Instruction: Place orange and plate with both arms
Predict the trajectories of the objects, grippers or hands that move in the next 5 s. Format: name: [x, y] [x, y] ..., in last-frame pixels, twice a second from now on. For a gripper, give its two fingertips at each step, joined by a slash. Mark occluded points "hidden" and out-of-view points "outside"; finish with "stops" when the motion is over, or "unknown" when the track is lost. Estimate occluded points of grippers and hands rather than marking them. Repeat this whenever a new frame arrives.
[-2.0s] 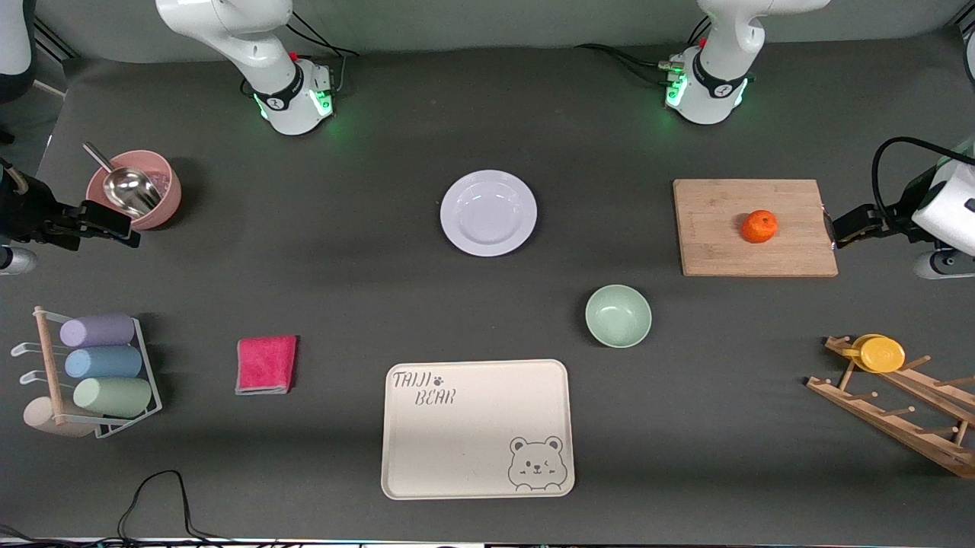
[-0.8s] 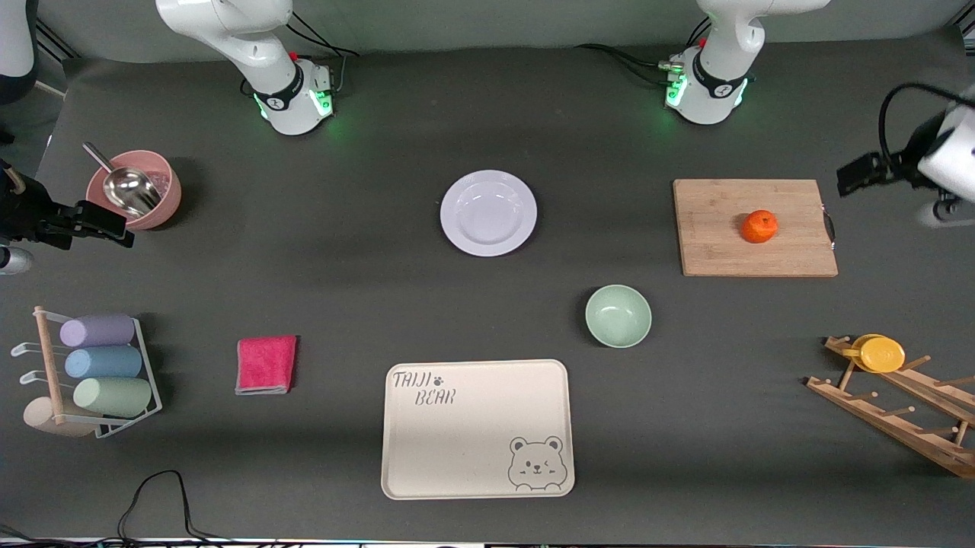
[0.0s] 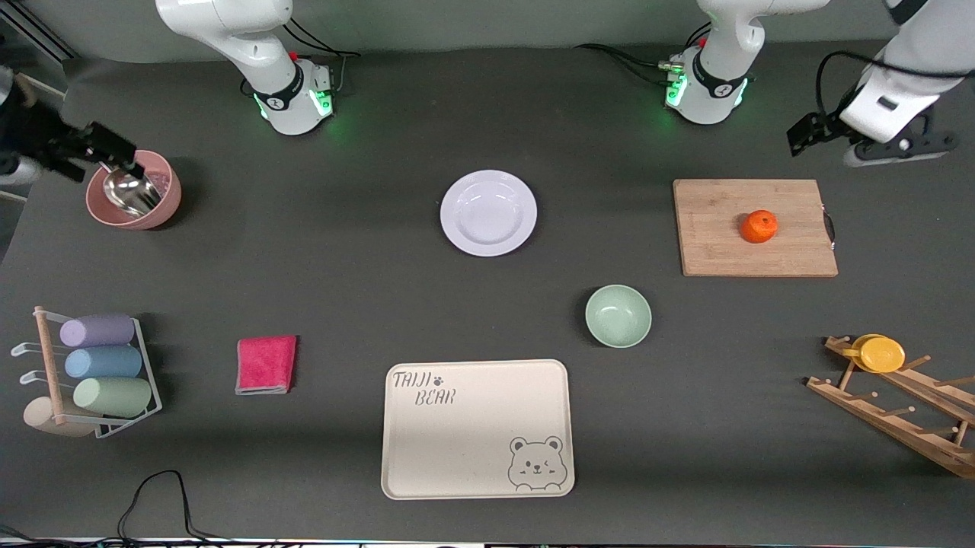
orange: [759, 227] [759, 227] [759, 227] [759, 227] [759, 227] [760, 228] [773, 229] [787, 230] [846, 201] [773, 199] [661, 209]
robot's left gripper: [795, 152]/[849, 146] [762, 191]/[807, 185] [742, 218]/[782, 213] [741, 222]/[780, 218] [742, 222]/[780, 218] [744, 223]/[775, 219] [746, 223]/[773, 220] [764, 224]/[794, 222] [834, 192]/[875, 189] [775, 187]/[815, 184] [619, 202]/[657, 194]
robot's right gripper: [88, 177]/[143, 174] [173, 138]/[224, 135] [206, 137]/[254, 131] [263, 154]/[299, 142] [330, 183]/[351, 167] [364, 206]/[376, 192] [375, 214]/[383, 200] [382, 217]/[389, 202] [384, 218]/[390, 205] stops

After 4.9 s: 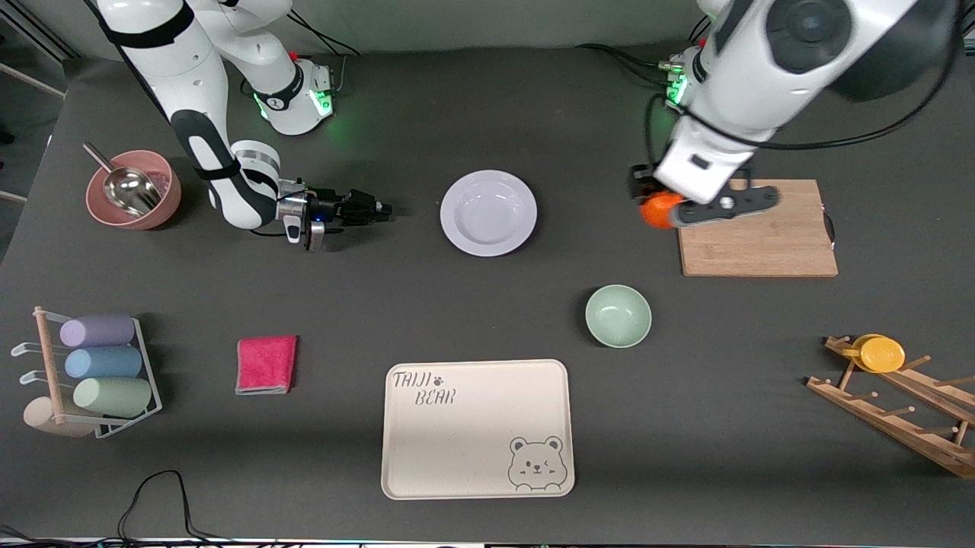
orange: [661, 209] hidden hidden hidden hidden hidden [484, 221] stops
robot's left gripper: [640, 200]/[678, 192] [509, 211]/[541, 202] [462, 213]/[490, 206] [466, 221]/[492, 215] [468, 215]/[493, 209] [467, 226]/[504, 217] [551, 257]/[597, 242] [700, 268]/[755, 255] [813, 238]/[875, 226] [833, 227]/[897, 215] [858, 229]/[924, 217]
robot's right gripper: [389, 216]/[392, 209] [390, 217]/[393, 210] [392, 216]/[395, 209] [394, 216]/[396, 209] [395, 217]/[397, 210] [395, 219]/[398, 212] [415, 219]/[417, 212] [439, 219]/[442, 211] [449, 222]/[451, 215] stops

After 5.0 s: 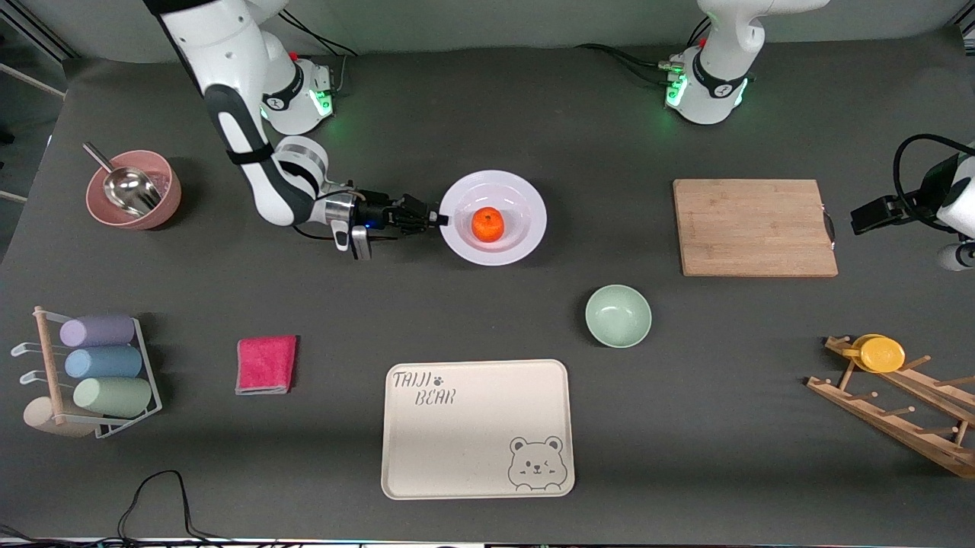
orange: [487, 224] [462, 242] [454, 346] [456, 401] [460, 409] stops
pale lavender plate: [494, 218] [468, 234] [461, 336] [464, 392] [467, 400] stops
robot's left gripper: [858, 229]/[924, 217] [841, 253]/[904, 243] [800, 286]/[856, 279] [797, 290]/[854, 285] [798, 290]/[854, 284] [797, 289]/[853, 284] [800, 290]/[856, 285] [816, 252]/[878, 247] [831, 172]/[895, 164] [845, 181]/[909, 170] [842, 182]/[906, 172]
robot's right gripper: [449, 222]/[449, 221] [421, 239]/[421, 238] [408, 339]/[408, 339] [413, 401]/[413, 401] [421, 403]/[421, 403] [420, 404]/[420, 404] [417, 405]/[419, 403] [379, 402]/[387, 400] [293, 370]/[313, 359] [167, 290]/[207, 279] [122, 223]/[177, 216]

